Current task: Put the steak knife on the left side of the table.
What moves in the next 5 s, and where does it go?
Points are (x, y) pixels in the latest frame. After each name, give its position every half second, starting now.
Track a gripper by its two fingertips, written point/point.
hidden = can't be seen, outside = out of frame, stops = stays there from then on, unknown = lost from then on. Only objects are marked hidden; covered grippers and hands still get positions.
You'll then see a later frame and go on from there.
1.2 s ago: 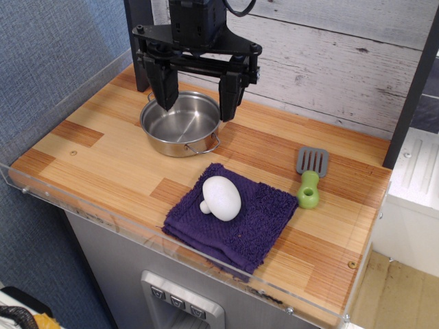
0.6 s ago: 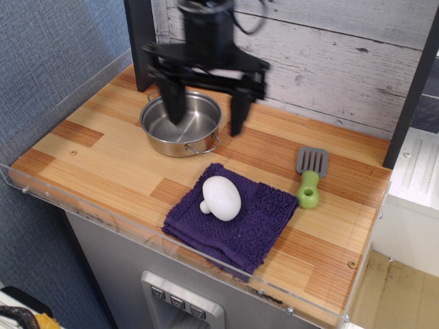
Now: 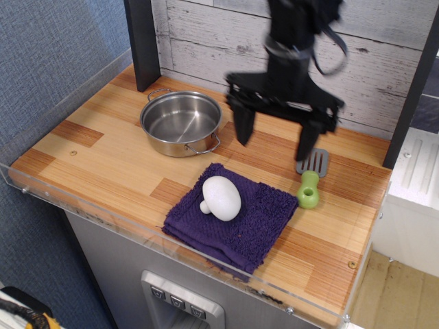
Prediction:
gray spatula with green handle: (311, 175) (306, 175) (302, 174) (298, 173) (295, 166) (263, 129) (185, 98) (85, 94) (57, 122) (61, 109) (73, 123)
black robot gripper: (244, 144)/(301, 160) (256, 155)/(310, 169) (269, 166)/(318, 178) (275, 172)/(317, 182) (274, 167)/(311, 175) (243, 131)/(281, 136) (170, 99)/(204, 102) (77, 93)/(103, 99) (49, 123)/(73, 132) (52, 108)/(79, 118) (66, 121)/(93, 132)

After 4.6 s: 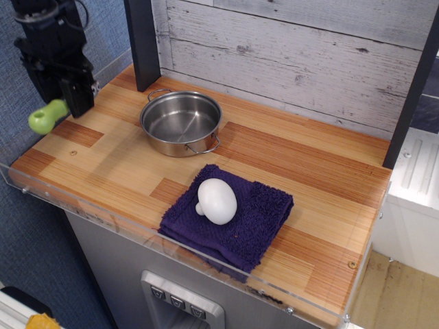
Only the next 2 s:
gray spatula with green handle: (62, 106) (77, 127) (97, 150) (99, 159) (93, 160)
black robot gripper: (53, 105)/(80, 116) (69, 124)/(96, 136) (86, 144)/(114, 157) (76, 134)/(109, 148) (59, 95)/(101, 107)

